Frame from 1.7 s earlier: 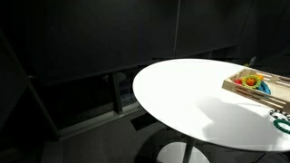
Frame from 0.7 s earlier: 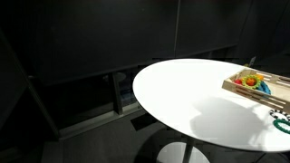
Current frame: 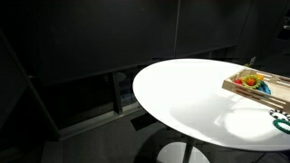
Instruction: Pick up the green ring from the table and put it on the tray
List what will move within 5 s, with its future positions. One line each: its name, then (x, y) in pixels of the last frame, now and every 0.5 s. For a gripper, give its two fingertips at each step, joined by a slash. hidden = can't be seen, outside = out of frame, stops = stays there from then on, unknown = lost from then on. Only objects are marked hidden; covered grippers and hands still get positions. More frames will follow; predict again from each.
gripper: outside/(283, 40) (288, 51)/(276, 56) (288, 66)/(275, 72) (288, 66)/(275, 72) (285, 75)/(271, 81) (287, 96)/(273, 104) outside/(276, 111) outside/(275, 114) (281, 110)/(266, 118) (280, 113)/(265, 121) (281, 112)/(265, 120)

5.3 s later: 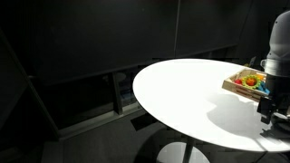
green ring: (284, 126) (284, 126) (284, 126) (284, 126) (282, 126) (278, 124) (275, 123) (273, 121) (271, 120) stops
gripper: (282, 115)/(265, 123) (282, 120)/(266, 128) (282, 122)/(267, 131) (282, 122)/(267, 131) (281, 122)/(265, 131) (276, 120)/(260, 128) (272, 118)/(257, 126) (271, 117)/(255, 124) (269, 114)/(252, 120) (268, 114)/(252, 119) (269, 115)/(253, 121)

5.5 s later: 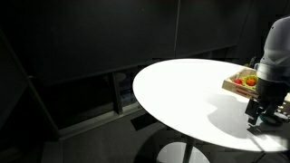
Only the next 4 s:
green ring: (271, 120) (268, 119) (261, 119) (261, 112) (269, 95) (275, 81) (279, 94) (280, 97) (281, 98)
gripper: (268, 117)/(252, 124) (263, 119)/(249, 124) (256, 119)/(252, 121) (255, 114)/(253, 115) (264, 97)/(261, 97) (269, 82)/(266, 82) (275, 75)/(266, 75) (282, 74)/(261, 75) (284, 81)/(263, 83)

